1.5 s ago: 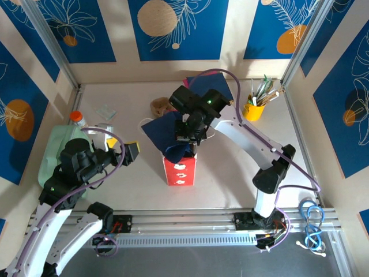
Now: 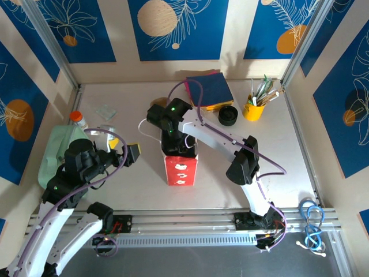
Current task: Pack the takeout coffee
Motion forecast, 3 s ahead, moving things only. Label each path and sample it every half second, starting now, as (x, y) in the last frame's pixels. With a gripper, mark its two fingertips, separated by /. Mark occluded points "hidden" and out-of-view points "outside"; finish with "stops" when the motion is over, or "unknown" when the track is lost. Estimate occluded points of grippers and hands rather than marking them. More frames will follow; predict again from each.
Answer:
robot's left gripper: (119, 139)/(138, 143) (119, 139)/(138, 143) (117, 138)/(137, 141) (104, 132)/(126, 130) (96, 129)/(120, 125) (92, 138)/(114, 133) (101, 136)/(121, 134)
robot's right gripper: (181, 152)/(183, 151) (173, 142)/(181, 141) (176, 131)/(184, 131) (203, 103)/(214, 105) (236, 117)/(252, 124) (244, 130)/(263, 136) (240, 130)/(258, 132)

